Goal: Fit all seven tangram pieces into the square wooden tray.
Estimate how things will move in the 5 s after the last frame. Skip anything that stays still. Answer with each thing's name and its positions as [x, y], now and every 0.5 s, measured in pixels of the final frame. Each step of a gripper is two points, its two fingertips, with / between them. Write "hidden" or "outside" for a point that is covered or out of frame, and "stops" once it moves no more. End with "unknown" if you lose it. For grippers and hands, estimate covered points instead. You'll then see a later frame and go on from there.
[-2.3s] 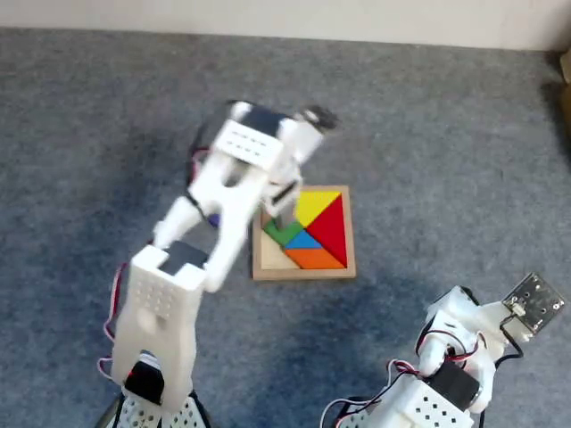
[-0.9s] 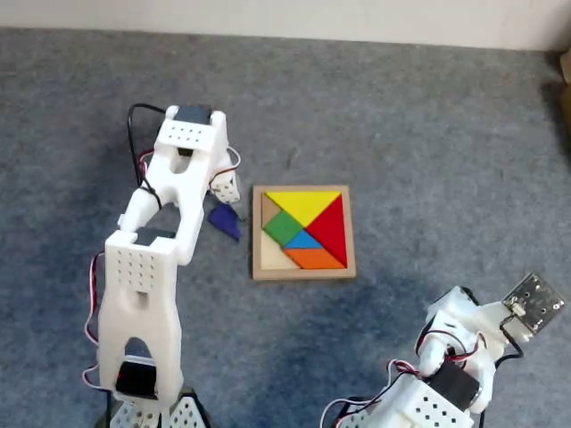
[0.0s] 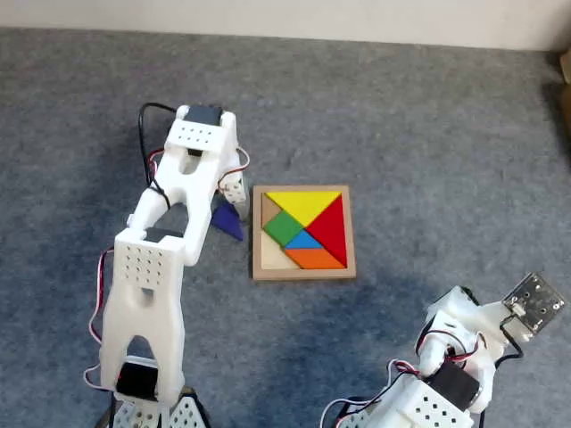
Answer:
purple triangle piece: [227, 218] [226, 219] [226, 219] [227, 220] [229, 222] [240, 228] [258, 241] [265, 247] stops
left gripper: [244, 220]/[211, 219] [245, 222]/[203, 221] [245, 223]/[199, 223] [246, 225]/[206, 223] [244, 227]/[213, 224] [255, 235]/[227, 228] [279, 244]/[237, 233] [278, 242]/[228, 230] [262, 244]/[224, 232] [251, 248]/[236, 239] [248, 246]/[241, 243]

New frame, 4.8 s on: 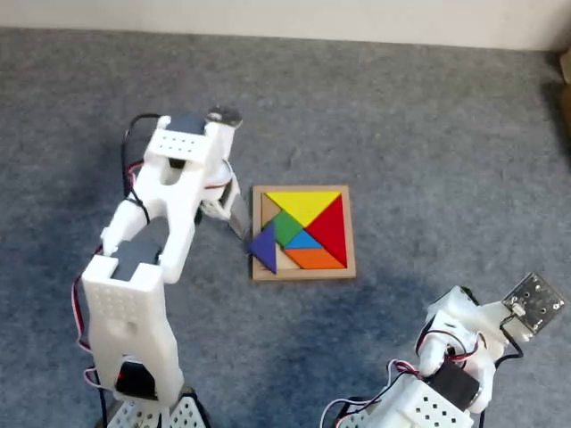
purple triangle piece: [265, 247] [270, 251] [279, 260] [279, 260] [279, 260] [279, 260] [281, 262] stops
left gripper: [244, 240]/[237, 237] [253, 254]/[247, 250] [262, 263]/[256, 258] [264, 260]/[258, 255] [272, 247]/[265, 244] [280, 234]/[272, 232] [284, 239]/[276, 237] [286, 249]/[279, 246] [288, 257]/[280, 253] [285, 255]/[278, 250] [282, 252]/[275, 248]

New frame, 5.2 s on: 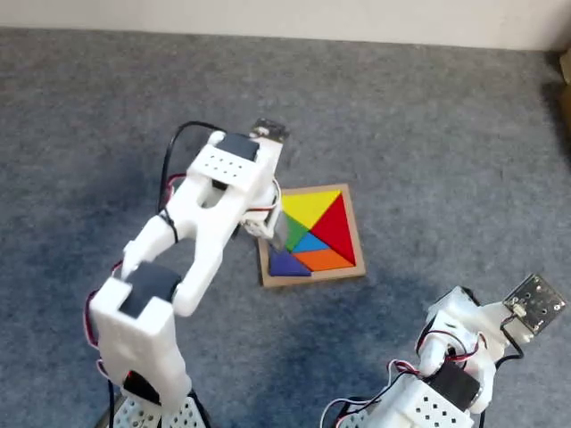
left gripper: [281, 251]/[274, 247] [279, 253]/[272, 249] [276, 255]/[270, 250] [262, 253]/[256, 249] [230, 245]/[223, 243] [198, 250]/[191, 249] [166, 275]/[158, 275] [134, 299]/[126, 300] [135, 304]/[127, 305] [138, 313]/[130, 314] [140, 319]/[132, 320]
right gripper: [443, 333]/[437, 328] [443, 333]/[437, 328] [443, 333]/[437, 328] [441, 332]/[435, 327] [435, 328]/[429, 323] [427, 327]/[420, 322] [414, 329]/[407, 325] [401, 332]/[393, 327] stops

